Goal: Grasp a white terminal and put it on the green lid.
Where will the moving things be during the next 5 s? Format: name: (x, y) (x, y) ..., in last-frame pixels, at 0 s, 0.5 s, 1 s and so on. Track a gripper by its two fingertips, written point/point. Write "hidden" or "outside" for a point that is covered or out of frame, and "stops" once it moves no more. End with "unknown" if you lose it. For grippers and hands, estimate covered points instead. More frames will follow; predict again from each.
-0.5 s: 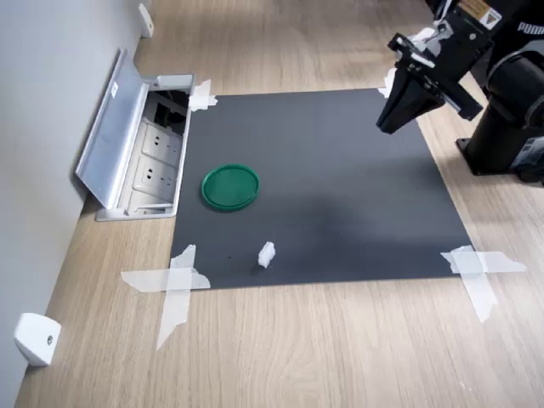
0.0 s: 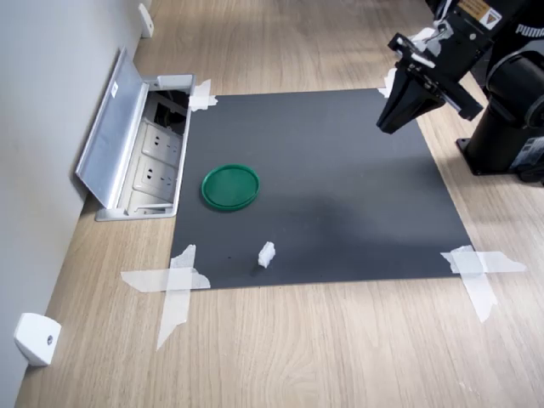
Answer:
white terminal: (267, 254) (267, 254) (267, 254) (267, 254) (267, 254) (267, 254) (267, 254) (266, 255) (259, 240) (222, 147) (226, 158)
black robot gripper: (379, 126)/(388, 133) (348, 123)/(370, 137) (317, 120)/(351, 142) (289, 162)/(327, 181) (262, 203)/(302, 220) (234, 245)/(278, 259) (239, 253)/(280, 266) (248, 262)/(279, 272) (252, 244)/(265, 249) (215, 150)/(228, 156) (208, 154)/(228, 165)

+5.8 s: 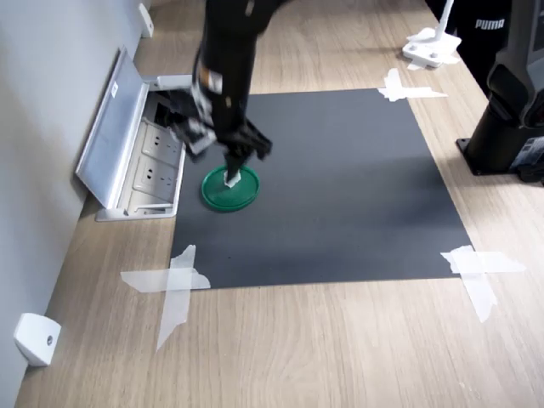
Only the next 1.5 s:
black robot gripper: (196, 161)/(229, 181) (255, 58)/(269, 70) (361, 63)/(370, 75) (396, 86)/(403, 99)

